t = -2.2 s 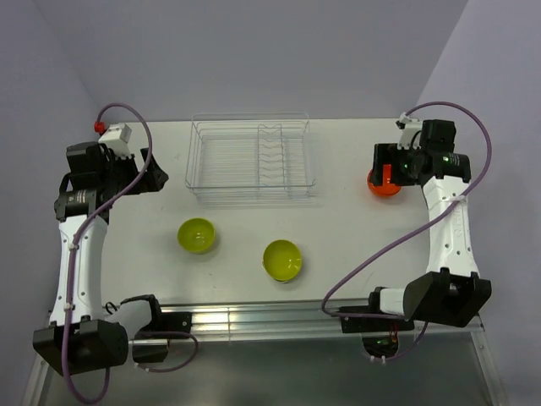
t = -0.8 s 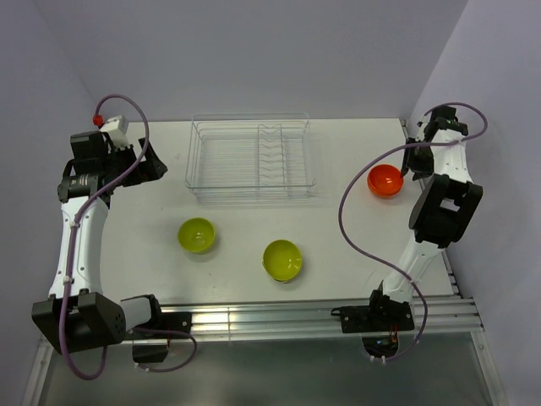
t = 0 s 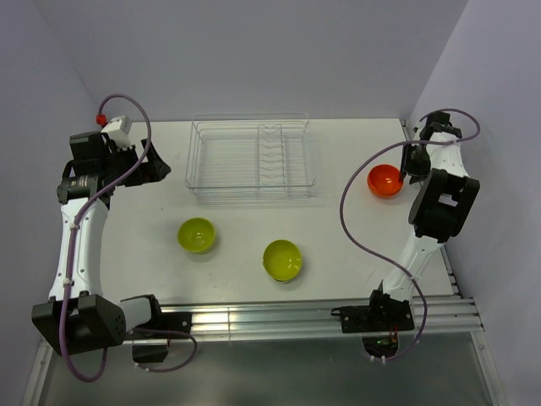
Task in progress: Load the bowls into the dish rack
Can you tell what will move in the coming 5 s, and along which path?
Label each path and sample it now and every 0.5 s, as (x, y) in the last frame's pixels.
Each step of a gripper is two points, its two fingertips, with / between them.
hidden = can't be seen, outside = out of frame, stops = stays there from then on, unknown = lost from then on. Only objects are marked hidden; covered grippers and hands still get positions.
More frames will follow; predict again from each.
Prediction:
orange bowl: (385, 180) (384, 180) (384, 181) (383, 162) (367, 137) (332, 130) (293, 137) (272, 151) (265, 157) (263, 159) (262, 161)
robot's left gripper: (142, 172)/(169, 168) (143, 173)/(170, 169) (143, 173)/(170, 169) (143, 173)/(170, 171) (138, 153)/(164, 154) (150, 134)/(171, 145) (205, 147)/(217, 159) (243, 159)/(256, 162) (247, 162)/(260, 163) stops
robot's right gripper: (400, 181)/(410, 183) (400, 184)/(407, 185) (402, 184)/(402, 184) (400, 174)/(400, 175) (393, 132)/(394, 132) (334, 126)/(334, 125) (306, 133)/(306, 133) (285, 145)/(285, 145) (277, 150)/(277, 150) stops

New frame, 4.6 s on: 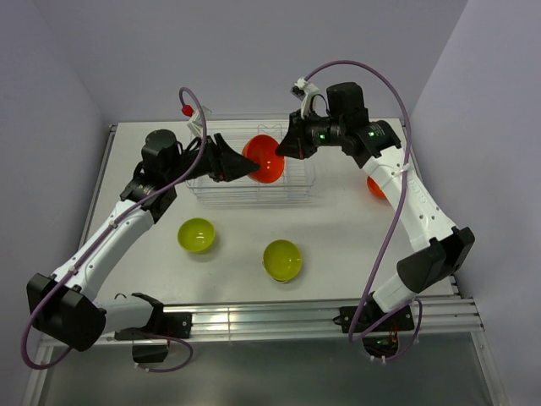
orange bowl: (263, 159) (261, 162) (250, 158) (242, 156) (238, 154) (237, 153) (236, 151) stops
robot's left gripper: (249, 164)/(259, 165) (249, 166)/(258, 166) (238, 164)/(241, 164) (236, 162)/(232, 159) (236, 164)/(229, 157) (235, 163)/(227, 154) (235, 162)/(227, 153) (233, 160)/(224, 150) stops
robot's right gripper: (276, 151)/(276, 151) (273, 153)/(275, 152) (272, 151)/(286, 144) (276, 146)/(281, 149) (265, 147)/(267, 158) (247, 150)/(249, 167) (244, 148)/(244, 167) (243, 150)/(240, 167) (242, 149)/(239, 165) (244, 145)/(240, 160) (244, 146)/(241, 159)

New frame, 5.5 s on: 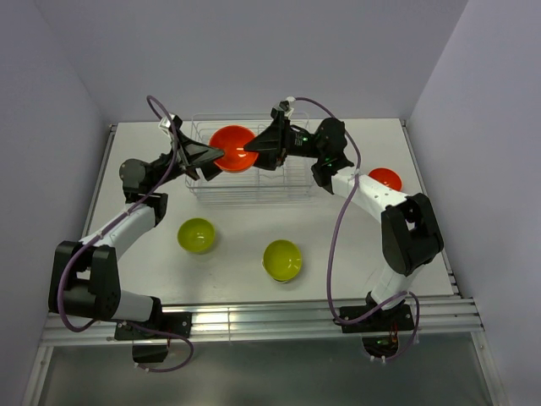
orange bowl: (234, 149) (234, 154) (234, 157) (237, 155) (243, 149) (271, 138) (293, 132) (297, 138) hidden hidden hidden
robot's left gripper: (232, 161)/(224, 151) (233, 164)/(225, 151) (233, 169)/(228, 154) (231, 169)/(227, 154) (219, 159)/(217, 146) (200, 150)/(208, 141) (192, 156)/(206, 147) (189, 156)/(204, 148) (190, 159)/(204, 151) stops
robot's right gripper: (243, 147)/(241, 160) (242, 152)/(242, 164) (241, 157)/(243, 168) (242, 158)/(244, 169) (250, 146)/(258, 153) (272, 120)/(289, 122) (286, 136)/(306, 134) (291, 141)/(309, 136) (290, 136)/(308, 131) (287, 145)/(303, 138) (286, 141)/(302, 133)

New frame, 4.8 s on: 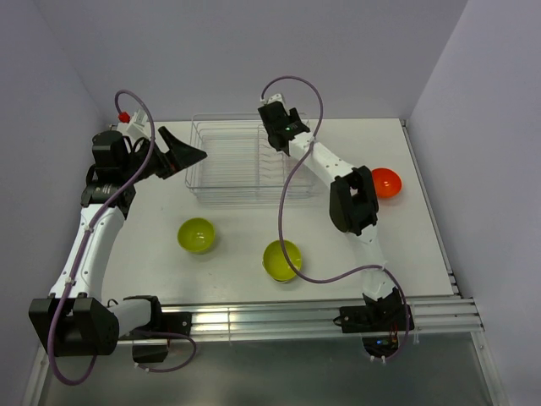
orange bowl: hidden hidden hidden hidden hidden (284, 145) (276, 145) stops
robot's left gripper: (190, 162)/(205, 153) (191, 162)/(205, 154) (187, 161)/(201, 152) (186, 161)/(201, 152) (186, 161)/(200, 152) (185, 161)/(200, 152) (185, 161)/(200, 152) (185, 161)/(199, 152) (184, 161)/(200, 162) (185, 165)/(201, 172) (185, 169)/(201, 175)
robot's right gripper: (287, 142)/(303, 134) (286, 144)/(301, 136) (286, 144)/(301, 136) (283, 144)/(303, 133) (278, 149)/(299, 137) (275, 149)/(297, 137) (262, 153)/(283, 140) (256, 149)/(279, 137) (307, 110)/(334, 105) (383, 159)/(403, 164) (396, 176)/(412, 181)

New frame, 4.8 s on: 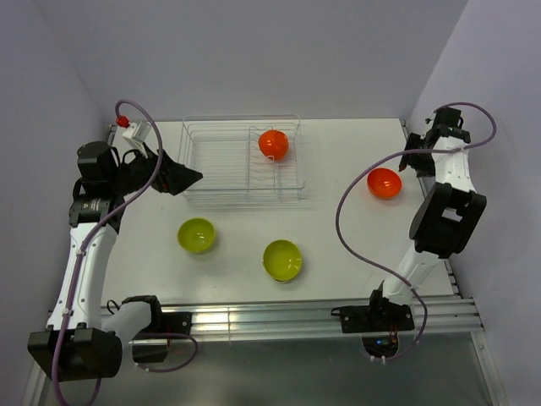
orange bowl: (384, 184) (384, 184) (378, 179) (336, 147) (277, 153) (256, 161) (248, 166) (239, 164) (234, 160) (232, 158) (231, 157)
robot's left gripper: (184, 167)/(201, 174) (184, 169)/(201, 175) (185, 169)/(201, 175) (187, 150)/(203, 155) (227, 155)/(248, 164) (226, 159)/(244, 164) (234, 162)/(234, 162) (229, 162)/(230, 162) (230, 158)/(230, 158) stops
robot's right gripper: (400, 170)/(417, 175) (395, 184)/(404, 187) (391, 188)/(391, 188) (363, 136)/(363, 136) (286, 150)/(286, 150) (269, 156)/(269, 156) (250, 161)/(275, 151) (246, 159)/(270, 148) (239, 163)/(259, 155) (235, 163)/(252, 158) (234, 162)/(250, 158)

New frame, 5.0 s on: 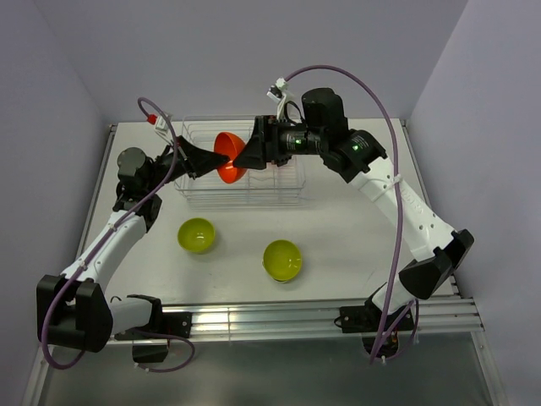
orange bowl: (231, 157) (230, 156) (230, 157) (231, 158) (240, 154) (262, 141) (279, 152) (286, 161) (287, 164) (285, 161) (286, 165)
robot's left gripper: (228, 157)/(228, 157) (227, 156)/(227, 156) (227, 158)/(227, 158) (227, 160)/(228, 159) (225, 161)/(230, 157) (211, 162)/(222, 155) (187, 157)/(205, 150) (182, 162)/(202, 157) stops
robot's right gripper: (234, 162)/(250, 158) (232, 161)/(249, 158) (231, 161)/(247, 158) (231, 162)/(246, 159) (233, 160)/(249, 158) (252, 145)/(272, 143) (269, 152)/(291, 149) (276, 164)/(297, 158) (277, 168)/(297, 162) (276, 165)/(295, 158) (277, 171)/(296, 164)

